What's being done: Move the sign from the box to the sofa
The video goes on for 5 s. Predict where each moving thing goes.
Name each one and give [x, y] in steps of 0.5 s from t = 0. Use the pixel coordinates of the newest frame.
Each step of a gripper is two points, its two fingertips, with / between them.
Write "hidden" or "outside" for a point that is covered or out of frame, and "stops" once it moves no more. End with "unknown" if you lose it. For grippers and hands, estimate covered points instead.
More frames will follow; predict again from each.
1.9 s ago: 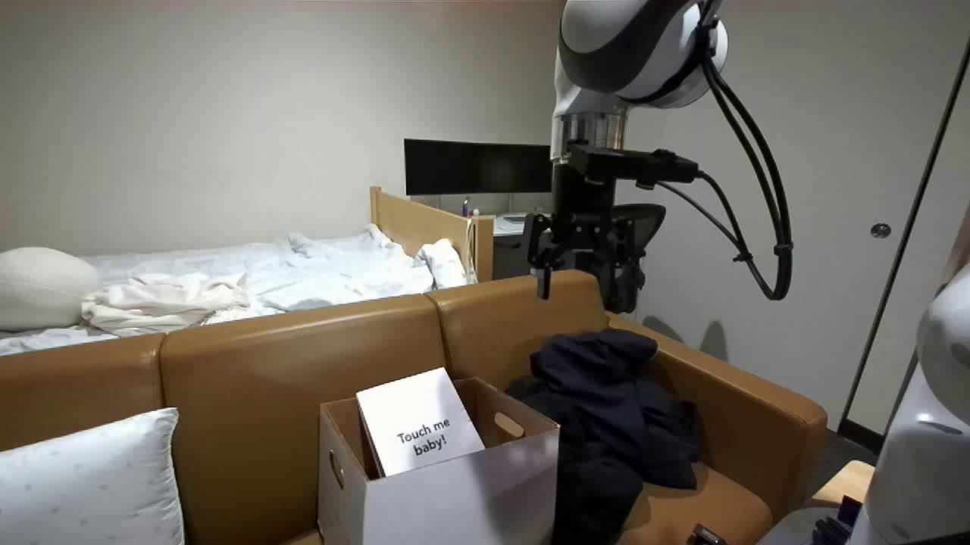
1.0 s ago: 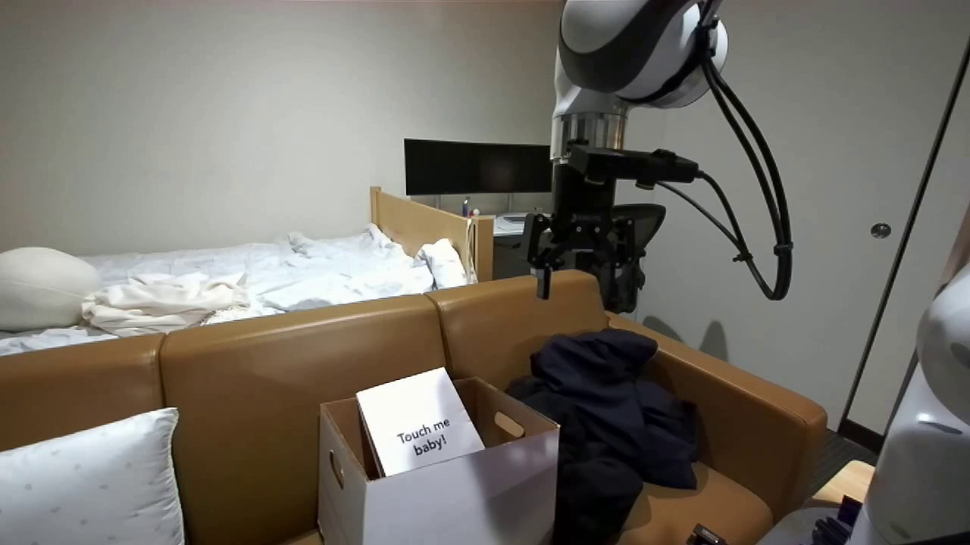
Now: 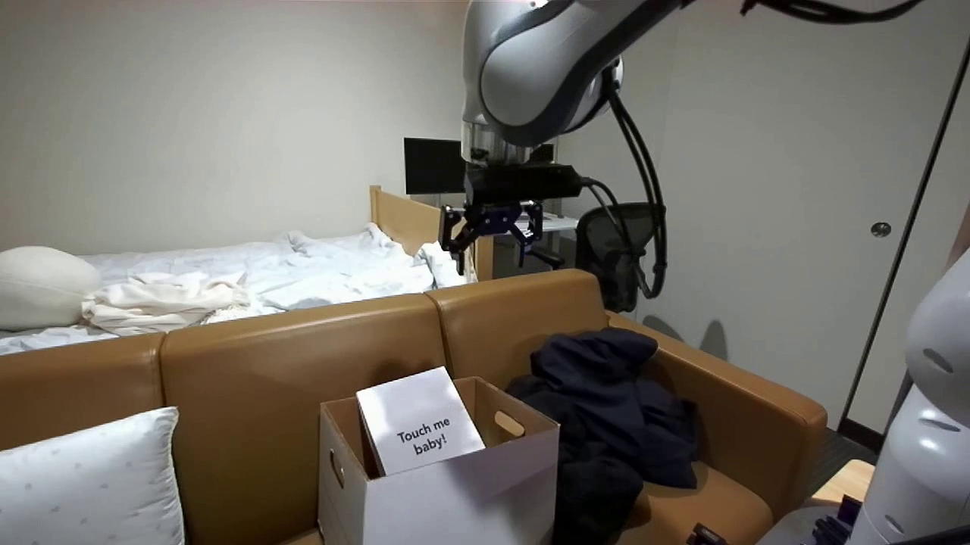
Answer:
gripper: [517, 266]/[463, 273] [494, 279]/[449, 298] [432, 324]/[382, 345] [429, 324]/[380, 343] [400, 347]/[357, 363] [415, 375]/[374, 388] [425, 387]/[385, 400] [412, 397]/[373, 413] [401, 404]/[364, 423] [401, 403]/[365, 421] [413, 378]/[379, 397]

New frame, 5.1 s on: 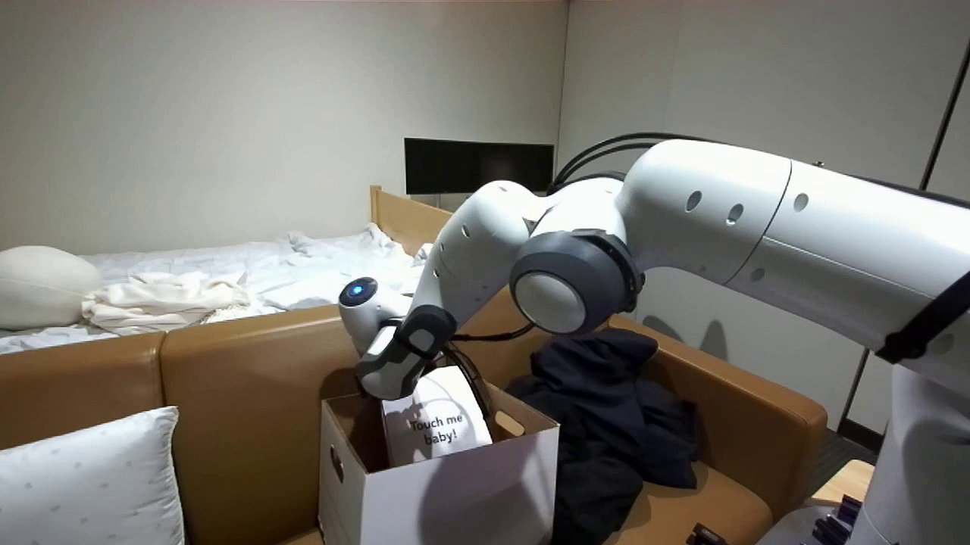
white paper sign with black text: [435, 434] [442, 435] [448, 435] [453, 434] [458, 431] [467, 426] [471, 425] [471, 423] [478, 371] [525, 258] [552, 238]
gripper: [414, 377]/[381, 395] [423, 392]/[388, 411] [412, 401]/[376, 417] [433, 395]/[400, 412] [448, 376]/[416, 391] [463, 376]/[441, 385] [455, 378]/[450, 380] [467, 373]/[466, 374] [475, 319]/[475, 319] [523, 208]/[523, 208] [553, 191]/[553, 191]

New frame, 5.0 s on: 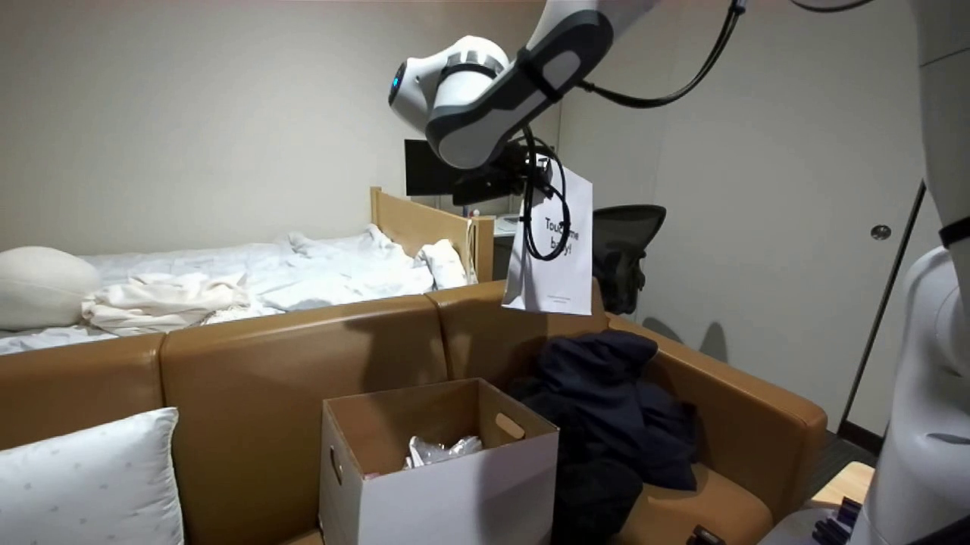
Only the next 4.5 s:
white paper sign with black text: [552, 238] [586, 242] [598, 255] [590, 285] [580, 316] [578, 329] [565, 332] [556, 336] stops
gripper: [553, 191]/[553, 191] [581, 200]/[581, 200] [609, 213]/[609, 213] [575, 254]/[575, 254] [573, 282]/[573, 282] [574, 287]/[565, 286] [578, 242]/[558, 236] [574, 181]/[546, 174] [585, 202]/[549, 202] [593, 236]/[548, 244]

